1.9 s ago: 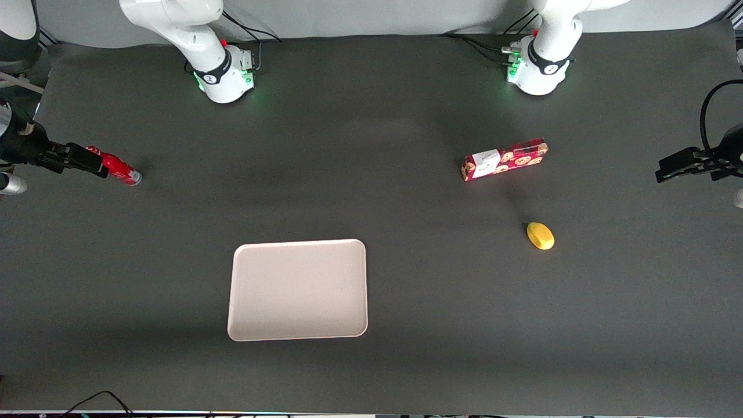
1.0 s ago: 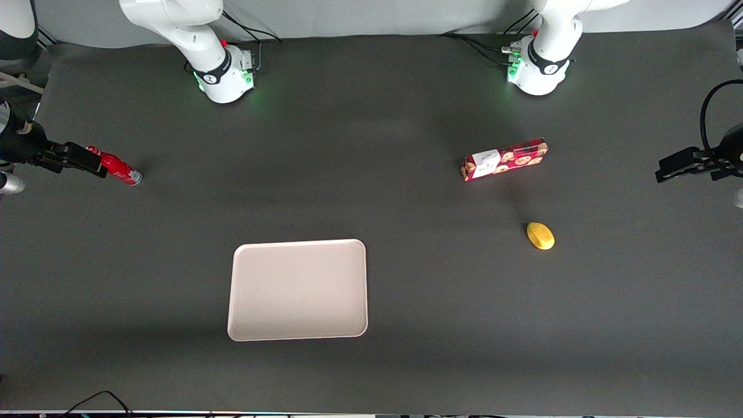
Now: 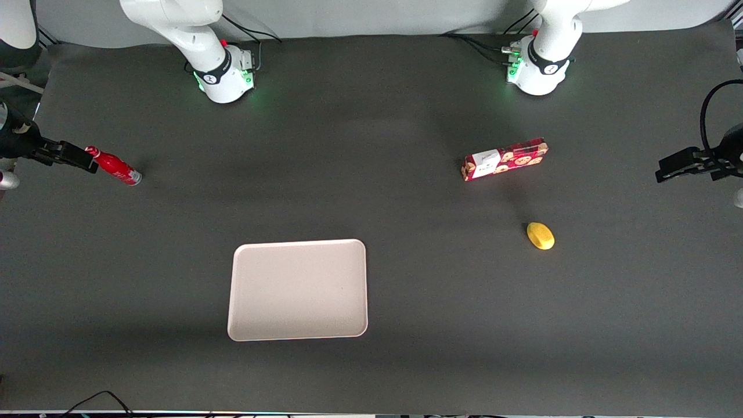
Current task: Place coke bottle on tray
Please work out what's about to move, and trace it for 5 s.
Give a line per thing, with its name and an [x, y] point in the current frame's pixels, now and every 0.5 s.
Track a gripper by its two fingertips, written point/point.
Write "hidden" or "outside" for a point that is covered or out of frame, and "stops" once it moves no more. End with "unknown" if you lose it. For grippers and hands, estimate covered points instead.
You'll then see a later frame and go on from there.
gripper: [56, 163]/[96, 170] [41, 146]/[76, 154] [52, 132]/[80, 141] [69, 132]/[95, 141] [78, 141]/[102, 149] [80, 142]/[104, 150] [95, 149]/[105, 152] [97, 150]/[102, 152] [81, 142]/[99, 148] [38, 116]/[66, 122] outside/[15, 59]

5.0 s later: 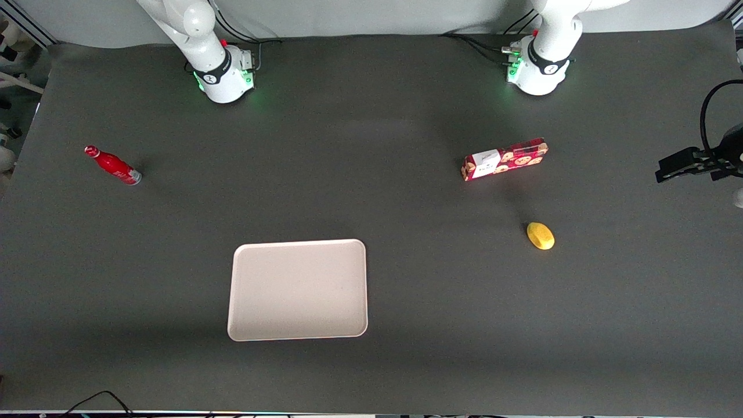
red coke bottle: [116, 167] [116, 167] [116, 167] [116, 167] [116, 167] [116, 167] [116, 167] [116, 167] [115, 167] [116, 168] [96, 160]
gripper: outside/[15, 59] outside/[31, 104] [41, 128]/[69, 136] [64, 141]/[88, 149] [73, 142]/[96, 150] [78, 147]/[101, 156] [81, 149]/[103, 158] [85, 151]/[106, 160] [90, 154]/[106, 161] [96, 158]/[105, 161] [87, 162]/[97, 164]

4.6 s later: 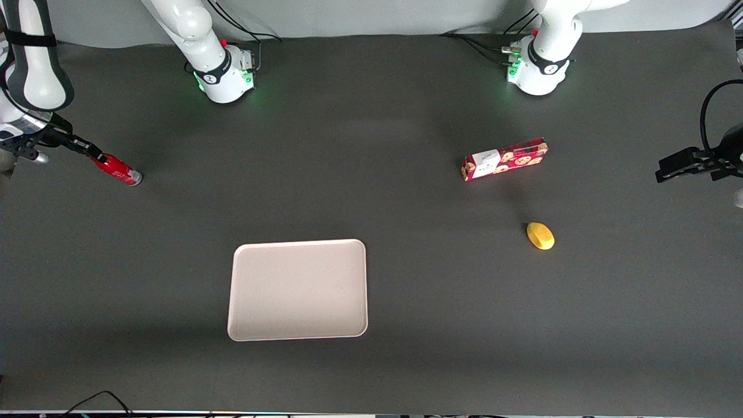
red coke bottle: [116, 168] [90, 158] [65, 147] [86, 160] [144, 189] [193, 223] [235, 259] [230, 284] [228, 288] [233, 289] [234, 289]
gripper: [96, 158]/[105, 162] [78, 162]/[88, 164] [22, 132]/[36, 133] [58, 150]/[74, 150] [137, 186]/[152, 186] [172, 198]/[186, 199] [217, 250]/[230, 252] [211, 283]/[224, 285] [209, 284]/[222, 286] [210, 284]/[235, 289] [202, 283]/[234, 290]

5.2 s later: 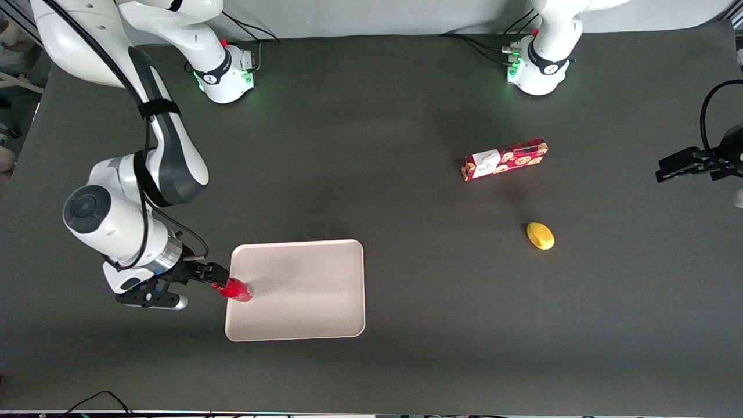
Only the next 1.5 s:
gripper: [190, 282]/[225, 285] [142, 223]/[183, 222] [90, 174]/[130, 179] [87, 184]/[126, 190]

